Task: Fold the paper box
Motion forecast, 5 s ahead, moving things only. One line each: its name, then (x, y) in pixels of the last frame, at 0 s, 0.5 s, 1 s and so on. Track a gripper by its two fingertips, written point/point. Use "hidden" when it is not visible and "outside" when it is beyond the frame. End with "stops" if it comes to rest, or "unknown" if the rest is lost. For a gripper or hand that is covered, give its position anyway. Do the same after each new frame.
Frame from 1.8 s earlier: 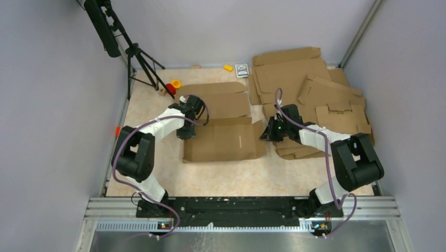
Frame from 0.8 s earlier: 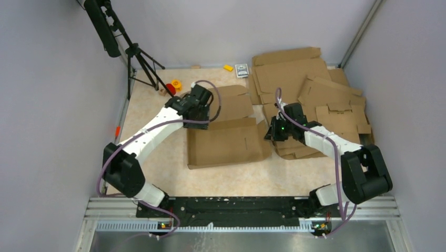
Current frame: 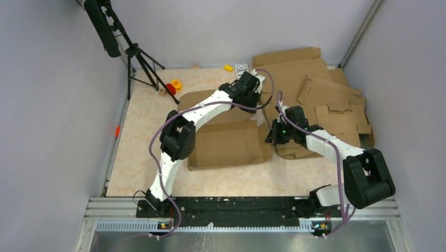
robot's left gripper: (255, 112)/(255, 112) (254, 121)/(254, 121) (246, 129)/(246, 129) (243, 133)/(247, 135) (252, 148)/(263, 155) (250, 154)/(253, 155) (237, 149)/(249, 153) (198, 138)/(211, 136) (185, 146)/(194, 144) (192, 148)/(193, 148) (194, 148)/(194, 148)
robot's right gripper: (266, 141)/(266, 141) (266, 141)/(266, 141) (267, 141)/(267, 141) (267, 139)/(267, 139) (267, 139)/(267, 139) (266, 139)/(266, 139) (265, 137)/(265, 137) (266, 138)/(266, 138) (266, 136)/(266, 136) (258, 135)/(258, 135) (250, 136)/(255, 135)

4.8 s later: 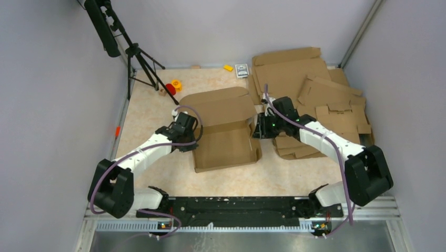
robot's right gripper: (252, 136)/(257, 136) (244, 139)/(253, 138) (247, 140)/(250, 139) (246, 141)/(250, 139) (253, 139)/(259, 135) (248, 143)/(263, 135) (253, 142)/(261, 139) (258, 140)/(258, 140) (256, 139)/(263, 137) (252, 134)/(258, 132) (256, 134)/(256, 133)

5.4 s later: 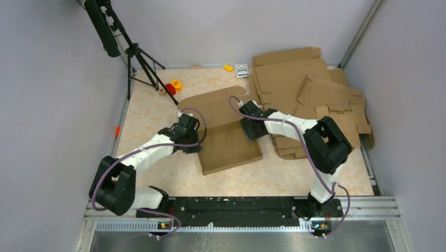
brown cardboard box: (222, 129) (222, 132) (223, 133) (223, 133) (224, 132) (226, 131) (229, 131) (231, 128) (231, 125) (231, 119) (233, 123)
robot's left gripper: (197, 150)/(200, 150) (199, 151)/(201, 151) (192, 148)/(207, 146) (171, 135)/(186, 126) (175, 135)/(186, 125) (186, 122)/(186, 122) (195, 116)/(195, 116) (197, 115)/(197, 115) (198, 114)/(198, 114) stops
robot's right gripper: (251, 138)/(262, 133) (258, 142)/(258, 142) (253, 139)/(267, 134) (257, 114)/(271, 115) (247, 101)/(260, 103) (246, 103)/(250, 104) (244, 106)/(246, 106) (247, 103)/(250, 103) (255, 101)/(255, 101) (252, 98)/(258, 98) (253, 99)/(266, 97)

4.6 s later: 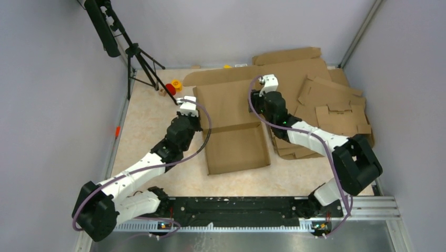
brown cardboard box: (231, 118) (234, 125) (234, 126) (234, 127) (232, 128) (231, 129) (231, 127) (229, 122) (227, 120) stops
robot's left gripper: (199, 111)/(199, 111) (201, 114)/(201, 114) (202, 114)/(202, 114) (202, 114)/(202, 114) (201, 115)/(201, 115) (201, 115)/(201, 115) (201, 116)/(201, 116) (193, 114)/(202, 115) (184, 114)/(197, 113) (173, 106)/(189, 105) (177, 98)/(190, 97)
robot's right gripper: (249, 99)/(259, 97) (256, 94)/(269, 92) (254, 97)/(268, 96) (267, 95)/(282, 95) (265, 101)/(269, 101) (264, 102)/(266, 102) (263, 98)/(263, 98) (259, 87)/(259, 87) stops

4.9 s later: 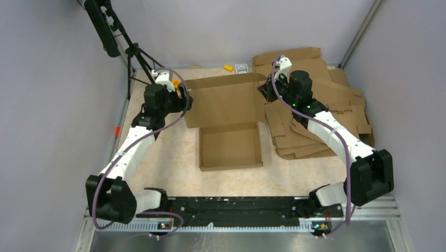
brown cardboard box: (226, 119) (226, 119) (226, 119) (226, 116) (227, 115) (231, 121) (235, 126) (236, 133) stops
robot's left gripper: (177, 100)/(191, 99) (180, 99)/(190, 97) (182, 99)/(191, 98) (189, 95)/(189, 95) (190, 94)/(190, 94) (196, 104)/(196, 104) (201, 108)/(201, 108) (203, 117)/(203, 117) (203, 119)/(203, 119) (207, 122)/(207, 122) (204, 128)/(204, 128)
robot's right gripper: (258, 87)/(258, 87) (258, 87)/(258, 87) (258, 88)/(258, 88) (257, 86)/(257, 86) (256, 79)/(256, 79) (258, 89)/(258, 89) (264, 97)/(264, 97) (268, 108)/(268, 108) (267, 110)/(267, 110) (265, 113)/(265, 113) (258, 130)/(267, 127)

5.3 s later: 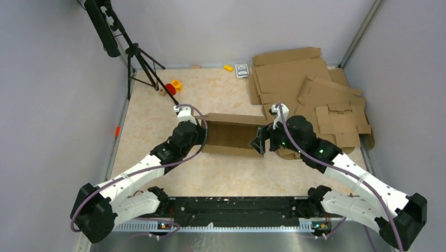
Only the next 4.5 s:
robot's left gripper: (205, 130)/(205, 130) (206, 134)/(206, 134) (202, 141)/(206, 141) (193, 149)/(199, 148) (202, 120)/(203, 119) (208, 135)/(208, 135) (208, 132)/(208, 132) (207, 138)/(207, 138) (204, 138)/(204, 138) (200, 139)/(201, 139)
robot's right gripper: (250, 142)/(264, 134) (247, 134)/(259, 123) (248, 132)/(255, 129) (246, 136)/(253, 134) (248, 134)/(254, 131) (253, 141)/(255, 141) (254, 138)/(254, 138) (256, 145)/(256, 145) (258, 147)/(258, 147) (259, 124)/(262, 123)

